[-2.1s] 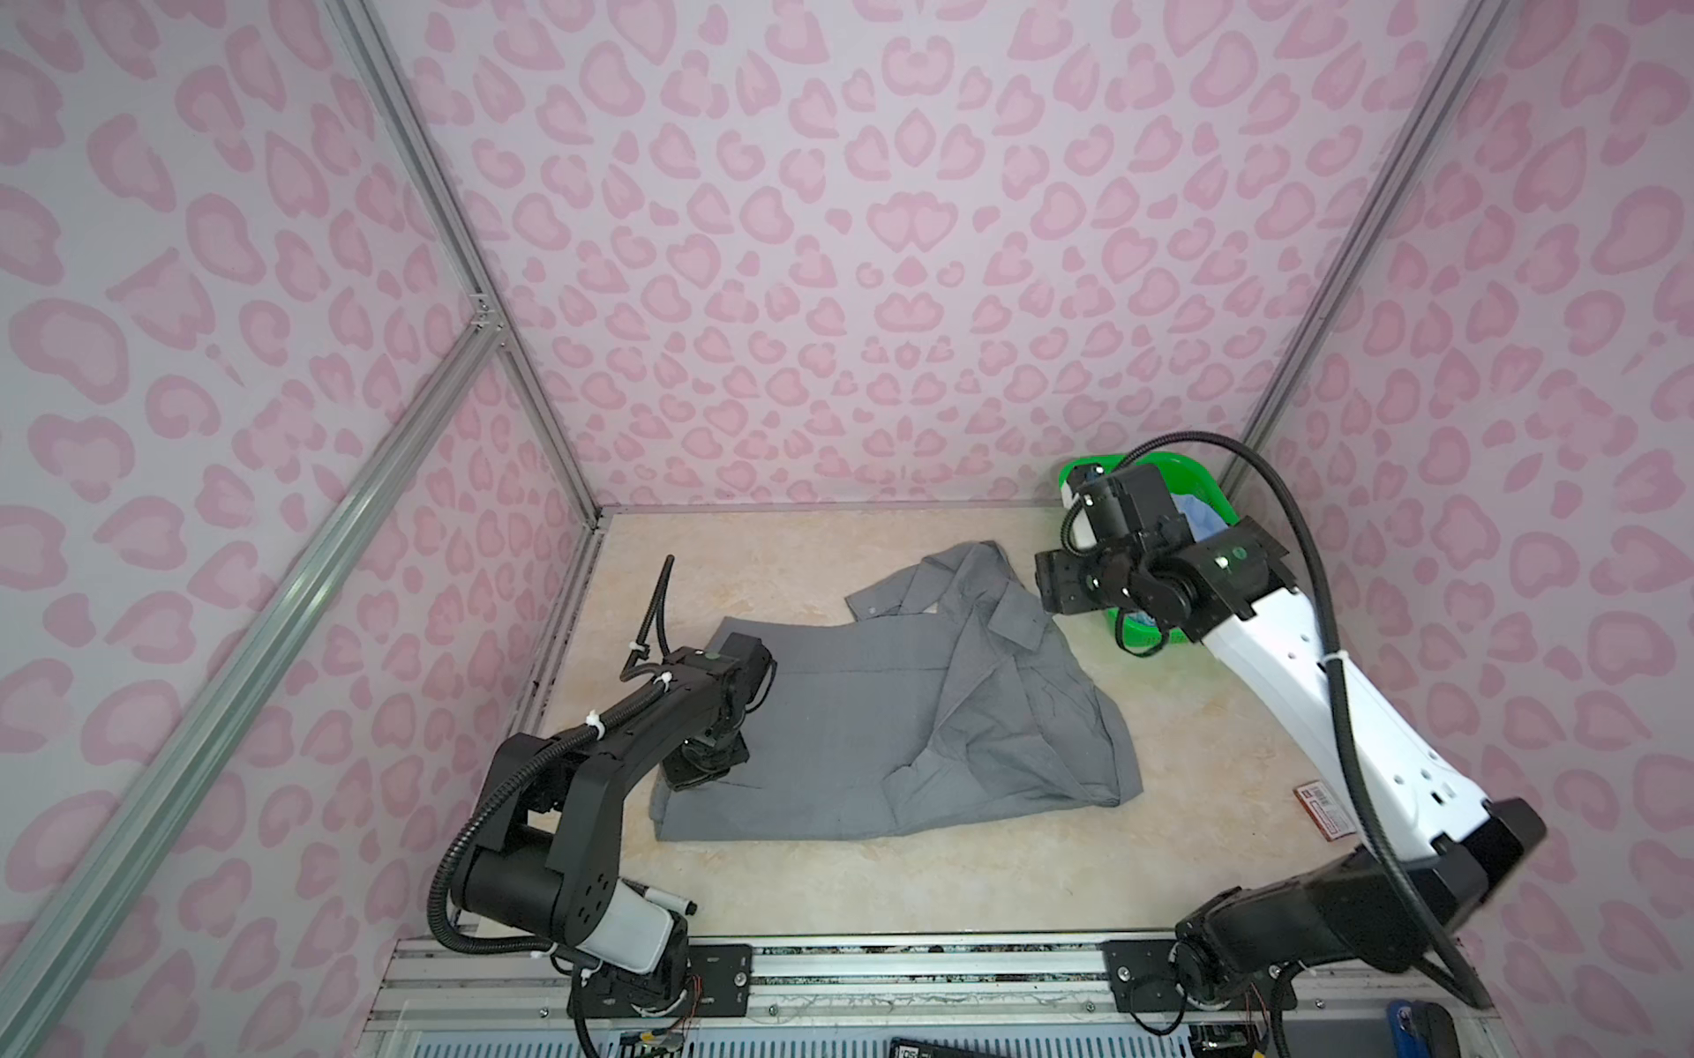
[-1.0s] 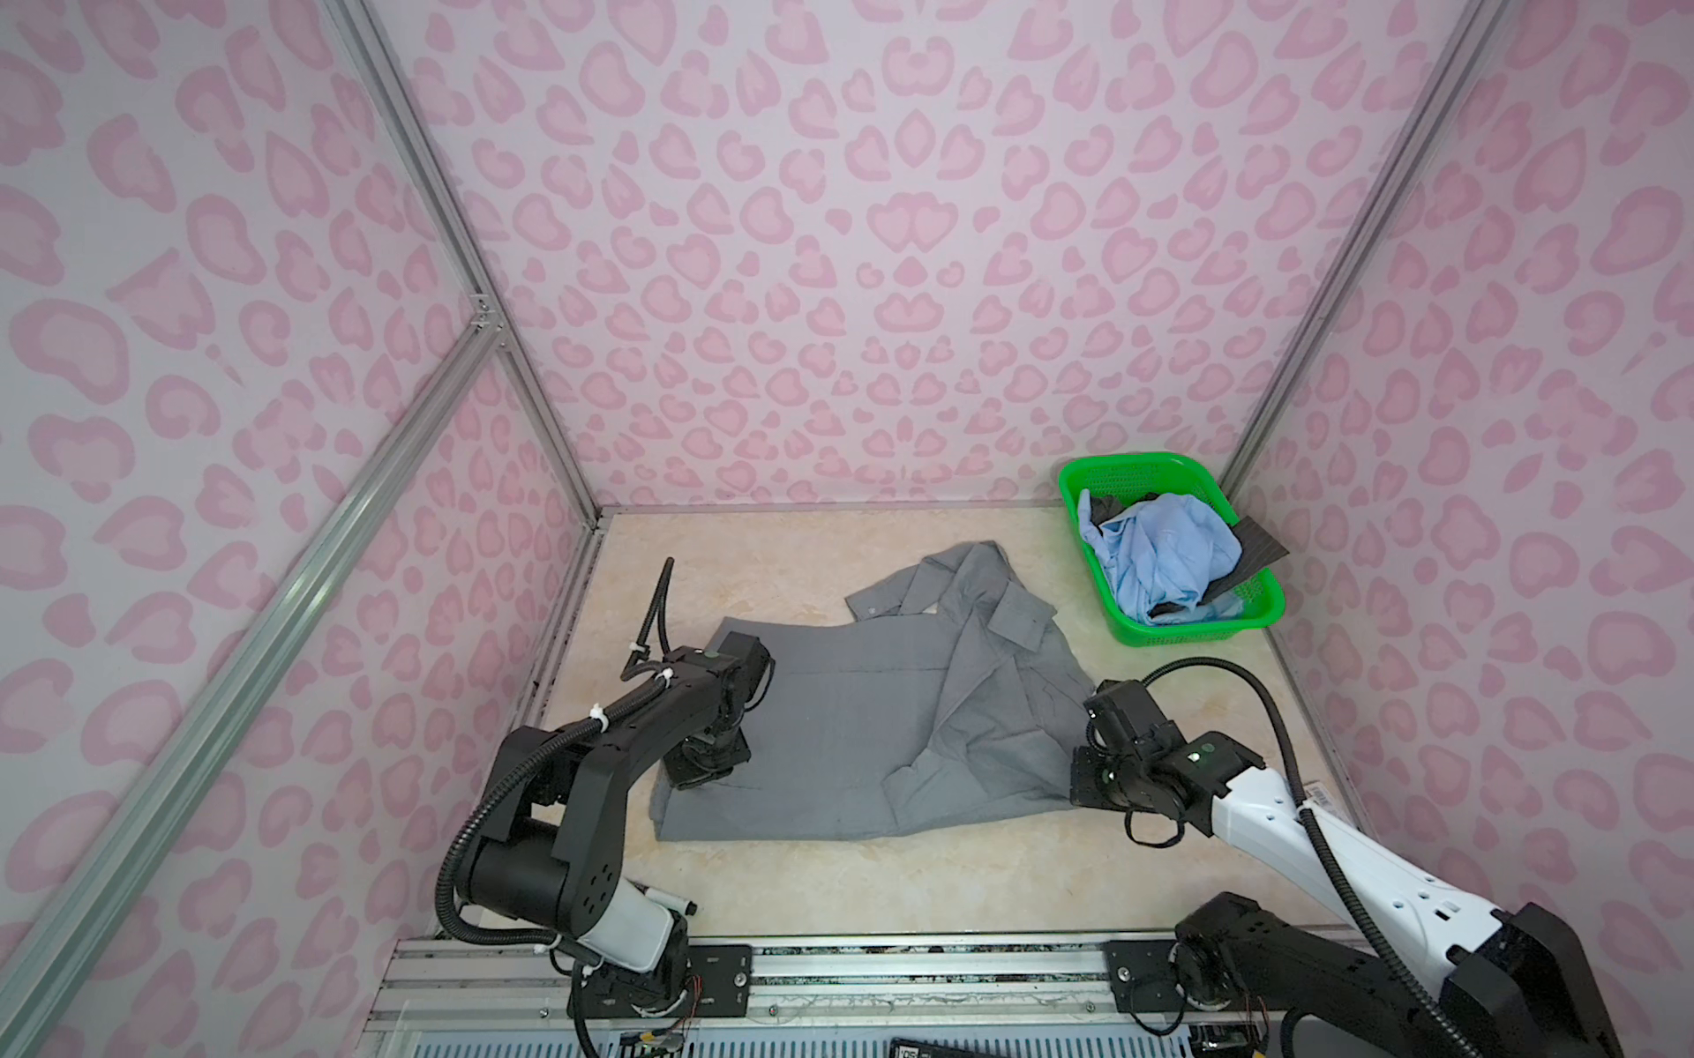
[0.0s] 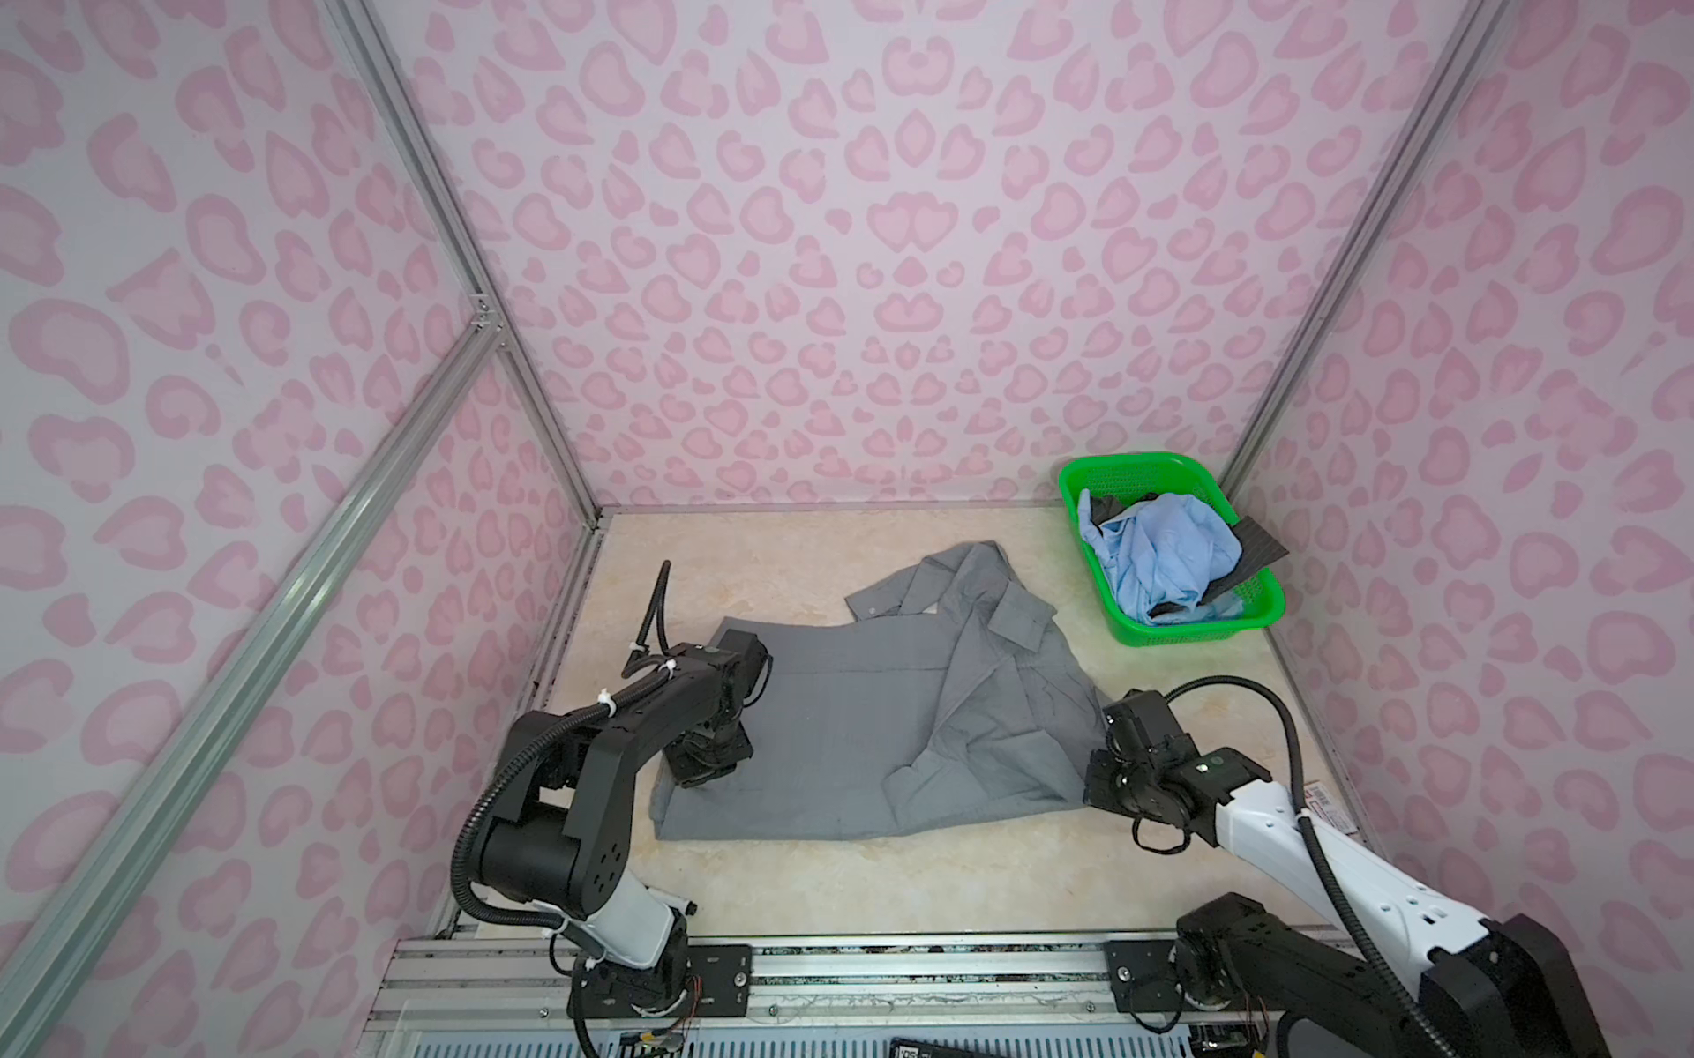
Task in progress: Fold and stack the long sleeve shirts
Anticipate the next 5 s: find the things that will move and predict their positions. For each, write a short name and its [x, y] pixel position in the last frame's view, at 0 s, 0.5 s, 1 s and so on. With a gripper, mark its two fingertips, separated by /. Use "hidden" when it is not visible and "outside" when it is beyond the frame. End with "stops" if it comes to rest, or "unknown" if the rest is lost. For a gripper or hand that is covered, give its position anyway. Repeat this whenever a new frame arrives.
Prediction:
grey long sleeve shirt: [903, 712] [903, 712] [903, 709] [892, 656] [887, 659] stops
robot's left gripper: [694, 781]/[705, 777] [692, 749]/[738, 728] [721, 740]/[764, 722] [720, 683]/[760, 663] [715, 703]/[757, 676] [721, 713]/[762, 688] [720, 714]/[761, 688] [711, 722]/[755, 693] [706, 776]/[753, 746] [664, 730]/[712, 697] [668, 726]/[701, 707]
robot's right gripper: [1098, 786]/[1099, 786] [1049, 744]/[1072, 747] [991, 721]/[1014, 723] [976, 668]/[997, 672] [1014, 716]/[1051, 719] [1050, 745]/[1050, 745] [1077, 767]/[1095, 772] [1010, 735]/[1035, 735] [1000, 766]/[1024, 767] [998, 709]/[1031, 706] [970, 686]/[1001, 682]

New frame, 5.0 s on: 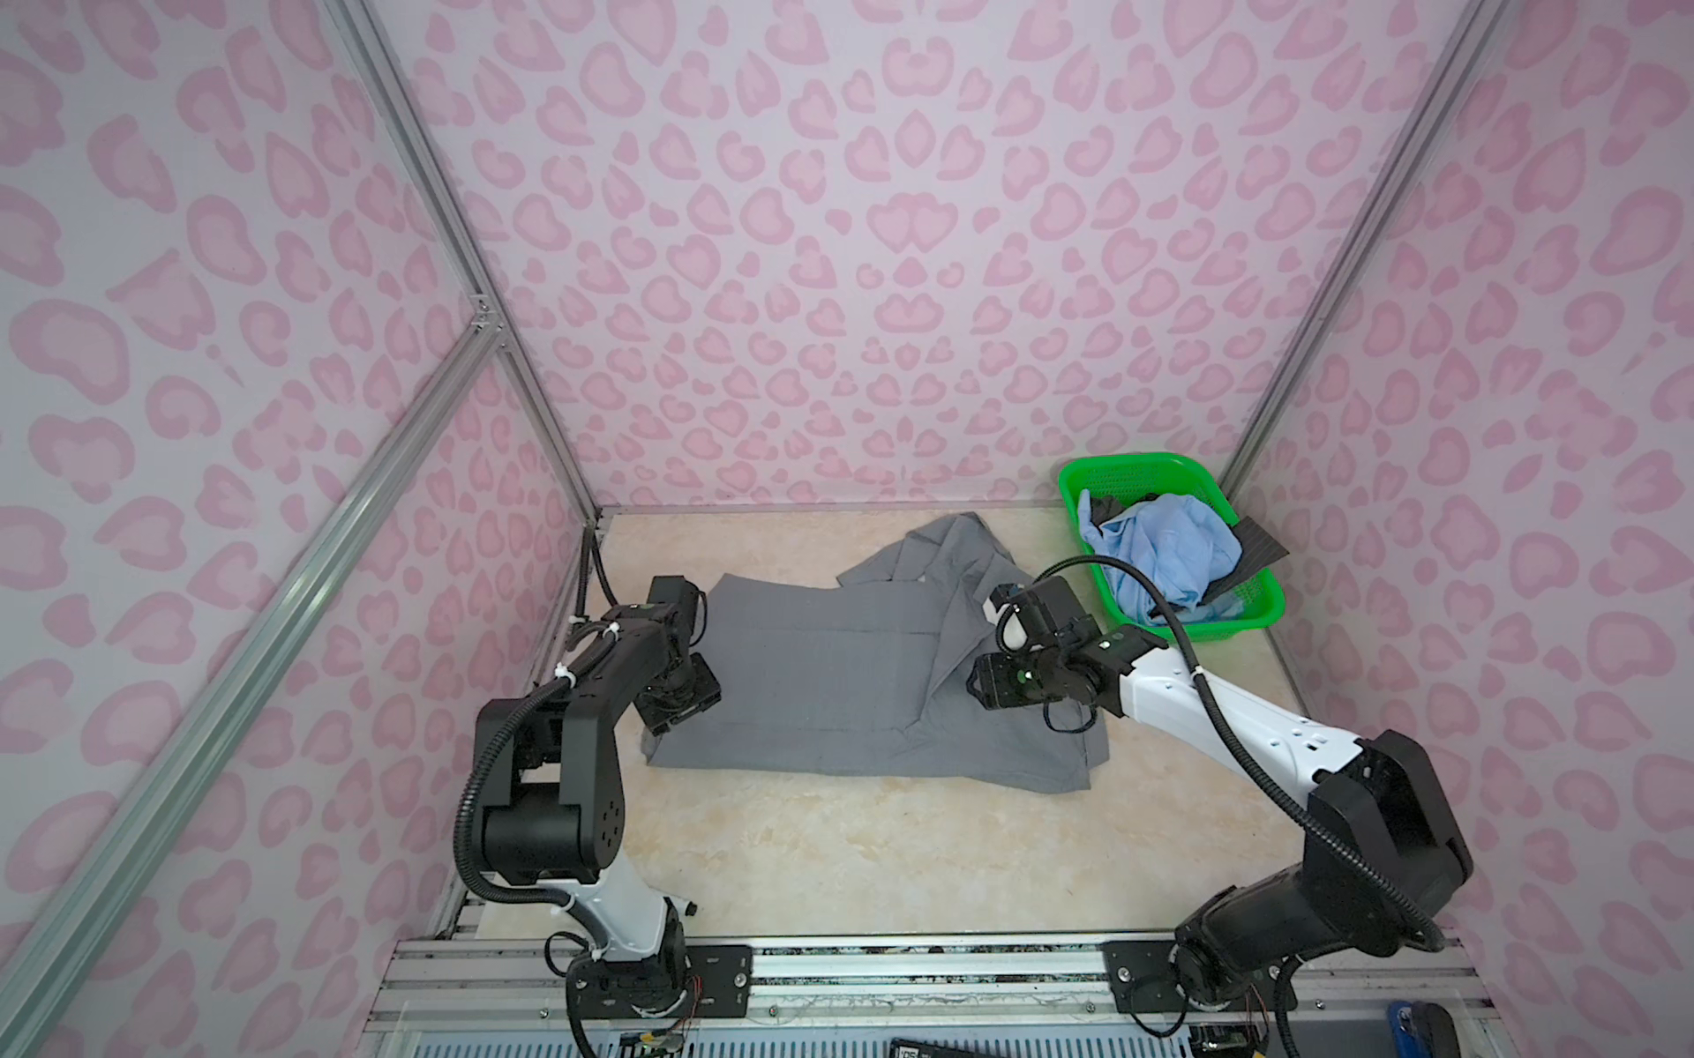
robot's left gripper: [668, 726]/[701, 707] [674, 718]/[685, 712] [668, 697]/[670, 696] [667, 654]/[670, 652] [656, 665]/[674, 655] [661, 702]/[703, 675] [661, 721]/[722, 680] [649, 720]/[713, 684] [657, 717]/[720, 681] stops
robot's right gripper: [970, 686]/[1001, 682] [960, 706]/[989, 701] [970, 694]/[999, 691] [976, 681]/[1006, 681] [985, 691]/[1014, 693] [956, 756]/[983, 756] [1016, 710]/[1047, 715] [1024, 619]/[1054, 629] [1010, 607]/[1042, 609] [1005, 624]/[1023, 623] [1019, 603]/[1019, 603]

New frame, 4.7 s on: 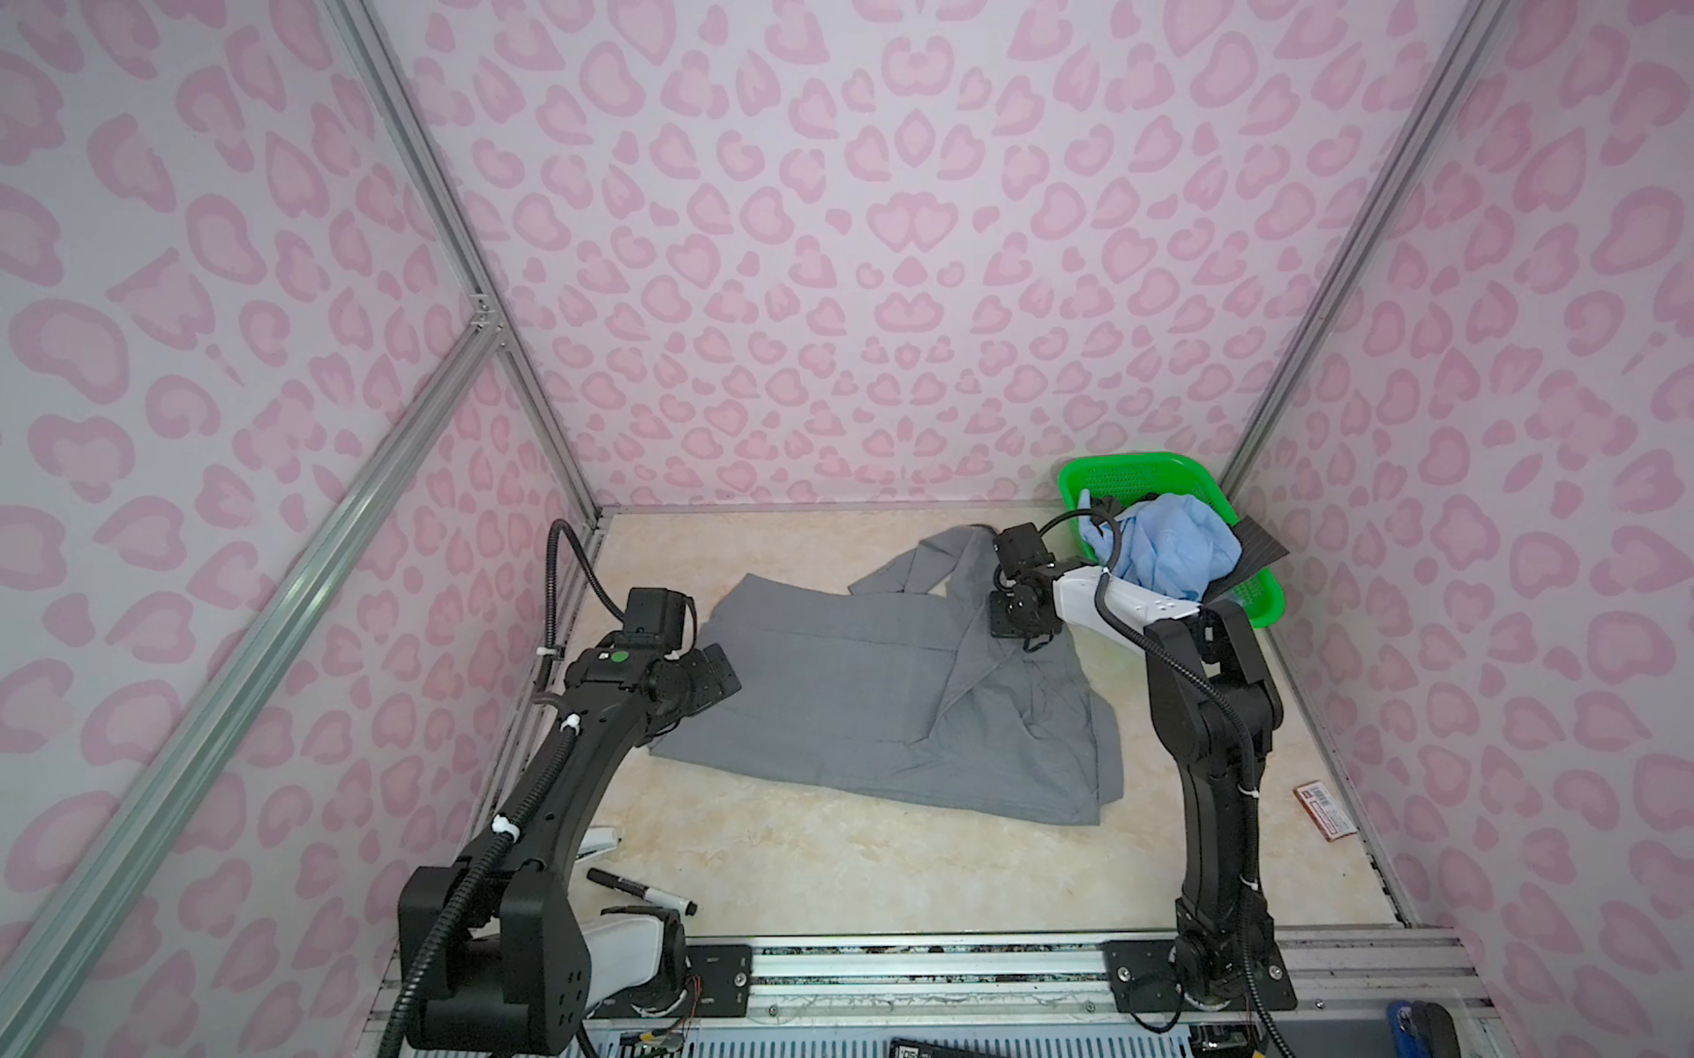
robot's left gripper: [661, 716]/[724, 679] [664, 715]/[728, 679] [675, 716]/[737, 680] [723, 703]/[780, 674] [793, 682]/[850, 673] [899, 644]/[961, 648] [943, 649]/[989, 659] [954, 650]/[956, 650] [897, 685]/[904, 683] [869, 654]/[901, 644] [840, 665]/[876, 646]
robot's right gripper: [1013, 624]/[1014, 624] [1010, 582]/[1010, 582] [958, 549]/[958, 549] [911, 523]/[918, 534] [963, 501]/[981, 523] [1058, 578]/[1078, 597] [1100, 603]/[1121, 621] [1098, 604]/[1118, 620] [1010, 626]/[1028, 636] [950, 609]/[967, 614] [921, 631]/[932, 634]

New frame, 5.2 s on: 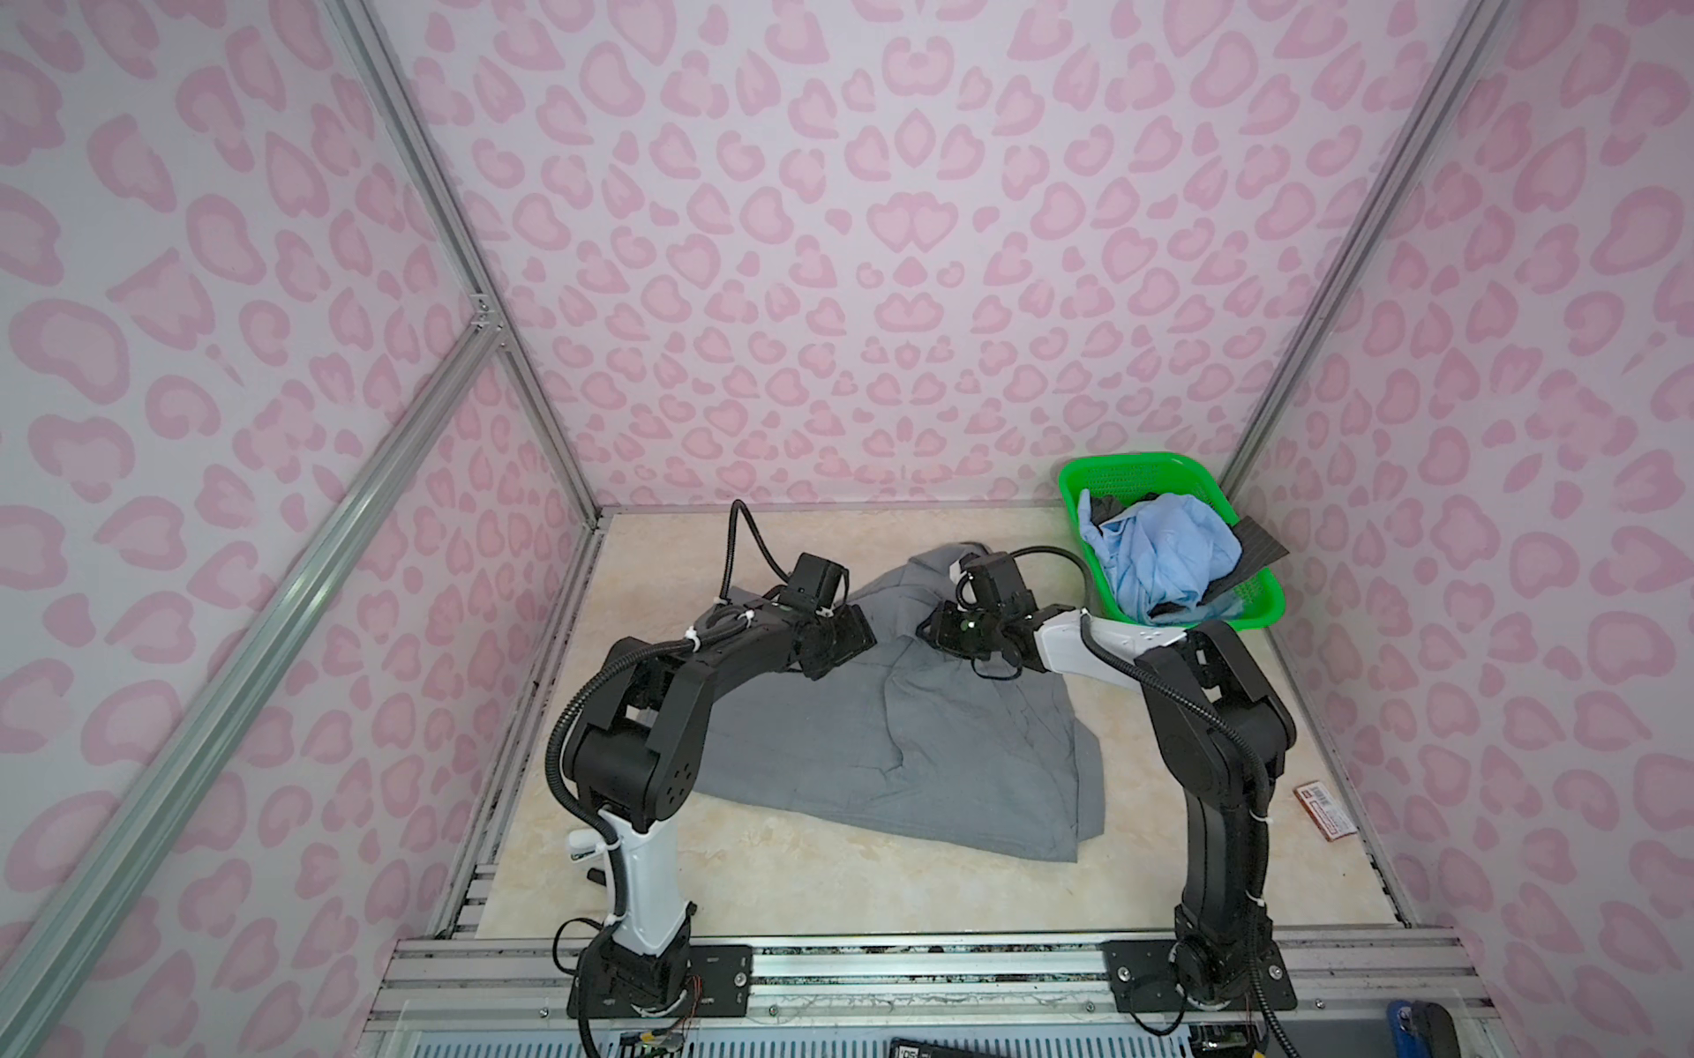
robot's left gripper: [840, 657]/[875, 637] [852, 640]/[873, 626] [865, 621]/[867, 620] [876, 496]/[878, 496] [949, 518]/[950, 519] [935, 638]/[935, 640] [855, 725]/[856, 727] [743, 654]/[745, 655] [709, 672]/[725, 675] [663, 667]/[723, 660] [673, 689]/[747, 677]
robot's right gripper: [918, 630]/[928, 634] [919, 634]/[928, 637] [919, 634]/[927, 637] [970, 576]/[983, 583] [1042, 588]/[1056, 595] [1081, 618]/[1096, 625] [994, 671]/[1009, 675] [947, 713]/[961, 714] [936, 734]/[950, 734] [906, 745]/[920, 744] [832, 756]/[848, 757]

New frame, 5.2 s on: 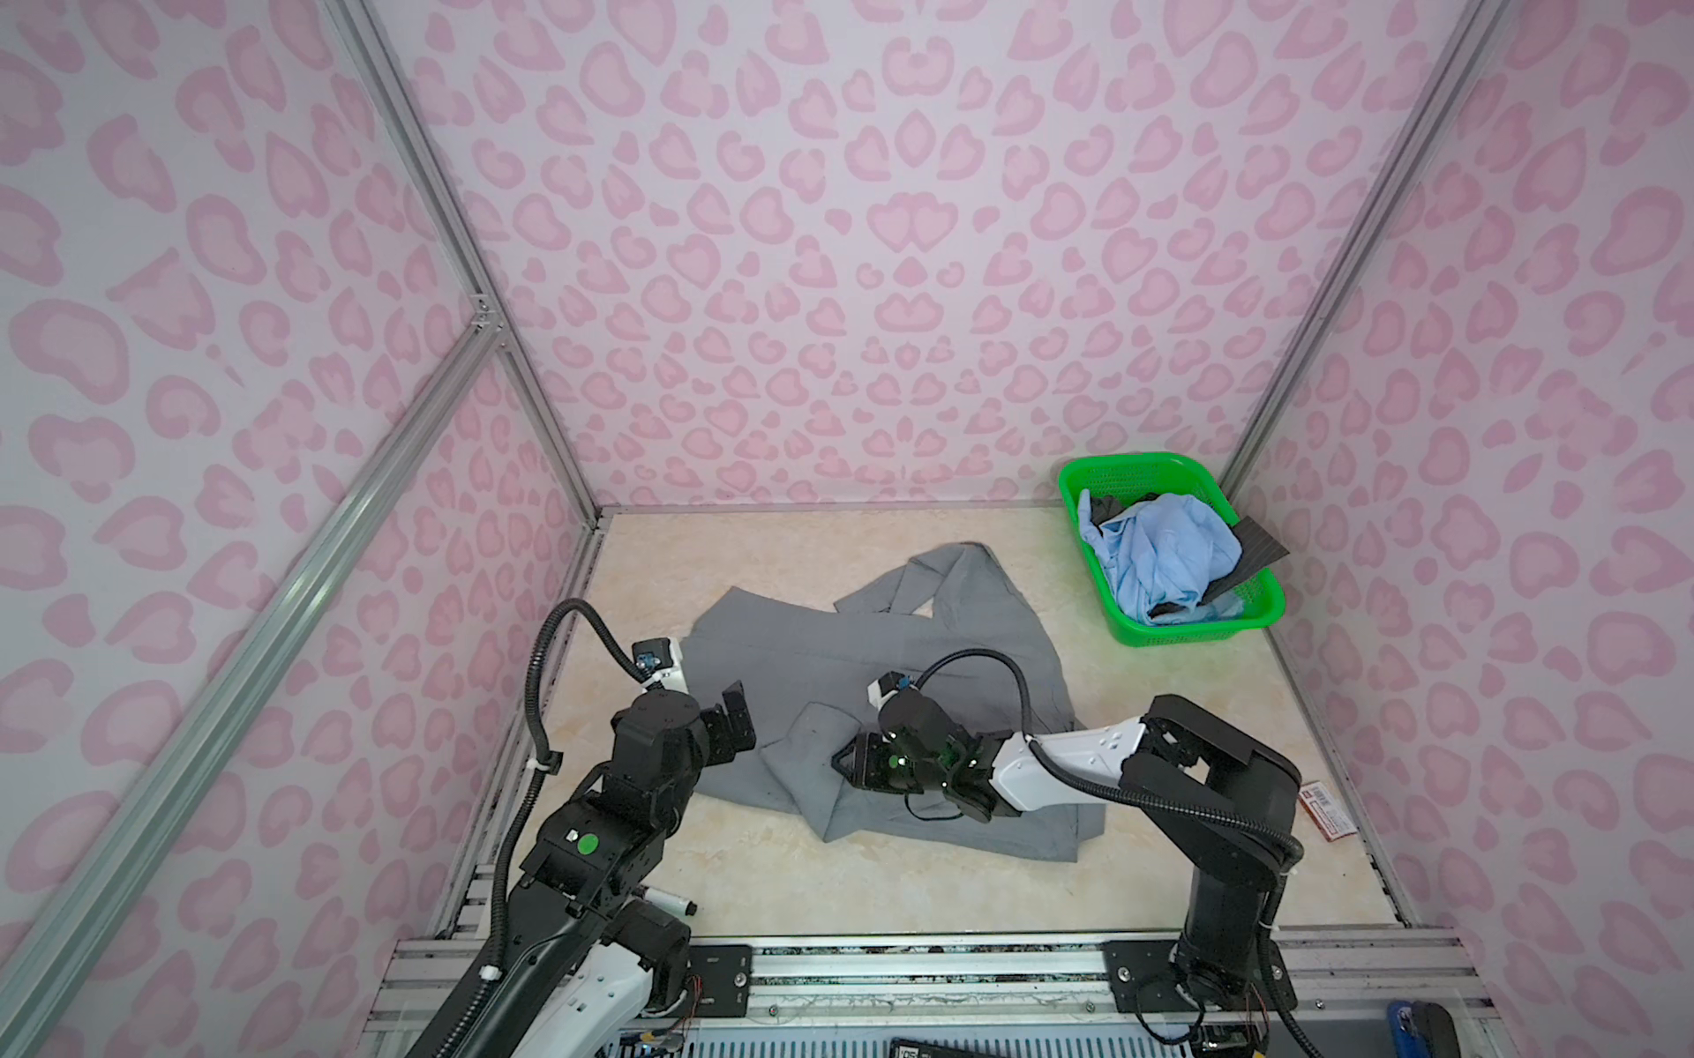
robot's left gripper: [664, 698]/[739, 685] [637, 707]/[713, 685] [634, 707]/[709, 684] [606, 707]/[684, 676] [592, 712]/[670, 678] [593, 715]/[671, 681] [678, 707]/[751, 692] [689, 755]/[752, 725] [685, 752]/[746, 710] [685, 622]/[743, 596] [691, 627]/[746, 608]
robot's right gripper: [833, 762]/[850, 765] [826, 767]/[843, 770] [814, 749]/[814, 749] [766, 676]/[767, 676] [722, 706]/[726, 706] [751, 693]/[775, 694] [906, 711]/[929, 717] [1003, 748]/[1026, 763] [1012, 672]/[1041, 681] [935, 562]/[969, 562] [864, 588]/[895, 578]

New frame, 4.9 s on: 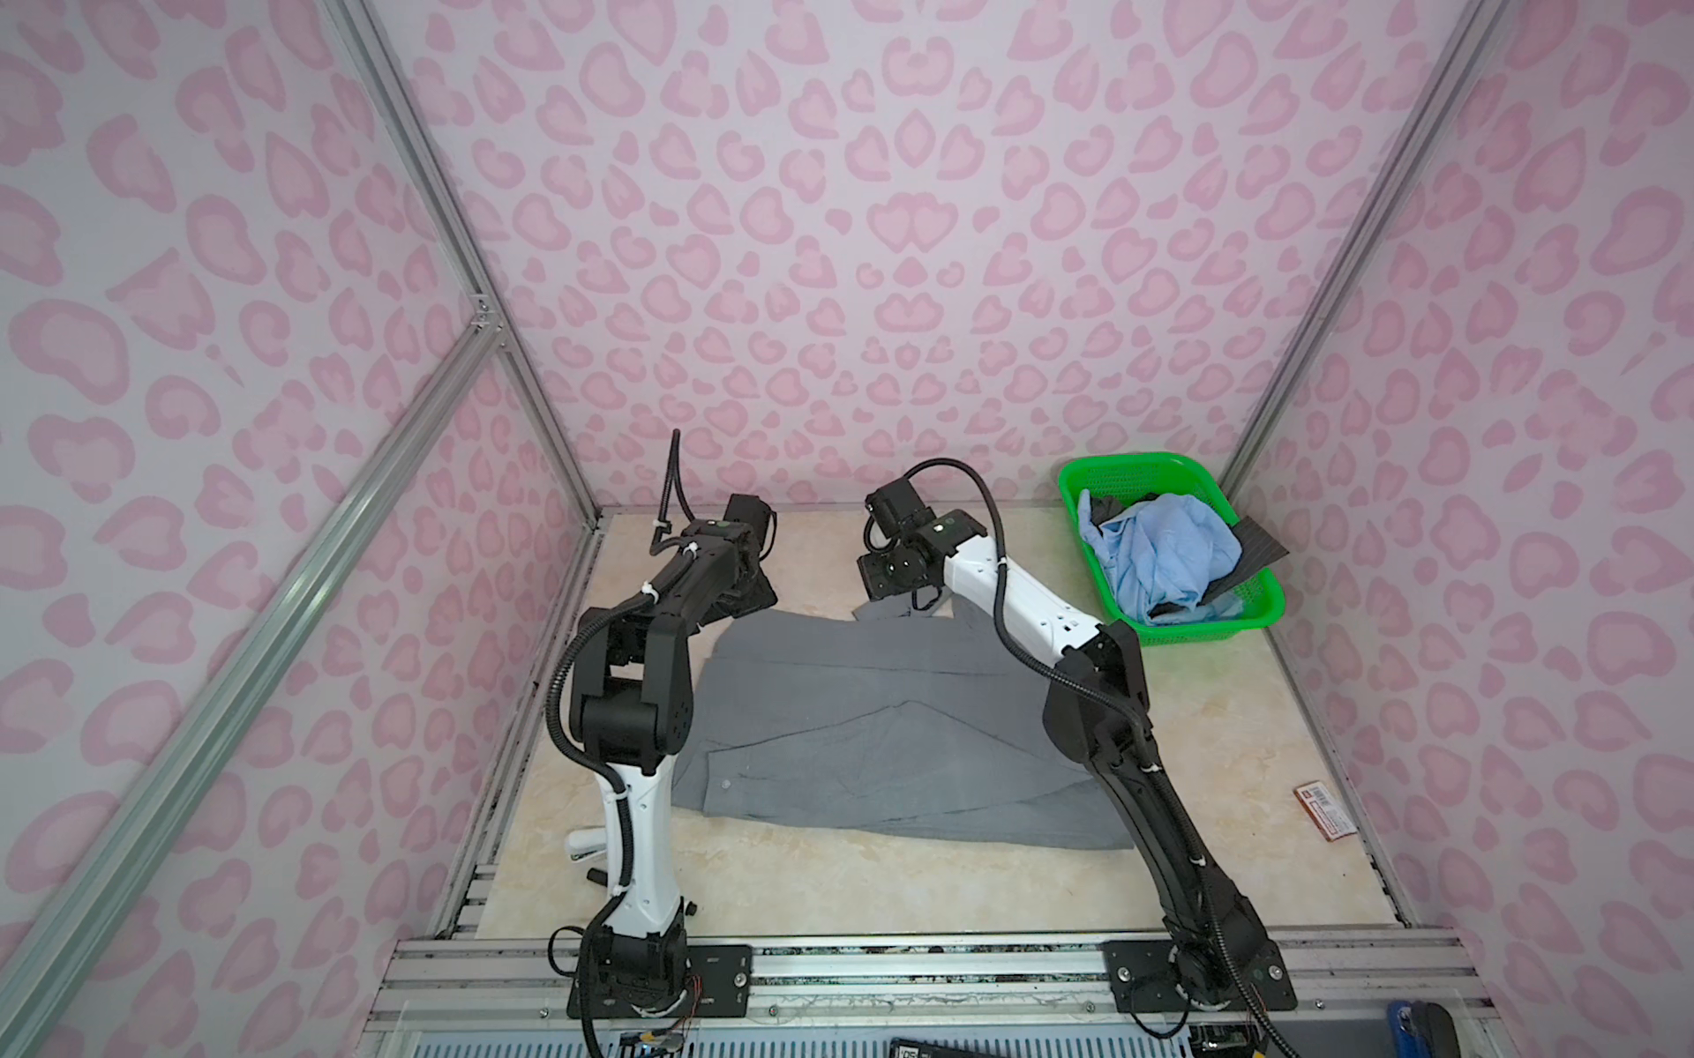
robot's left gripper: [691, 624]/[747, 603] [691, 629]/[744, 612] [695, 636]/[747, 620] [701, 642]/[738, 630] [701, 641]/[735, 629] [701, 600]/[744, 582] [722, 618]/[758, 605] [730, 619]/[765, 608] [742, 620]/[752, 617] [715, 628]/[760, 609] [713, 641]/[746, 624]
robot's right gripper: [868, 582]/[900, 572] [857, 612]/[886, 600] [872, 604]/[873, 603] [867, 506]/[868, 506] [973, 427]/[973, 427] [1023, 427]/[1023, 427] [1026, 441]/[1026, 441] [1033, 456]/[1033, 456] [1042, 453]/[1042, 453] [1049, 452]/[1049, 452] [1060, 454]/[1060, 454]

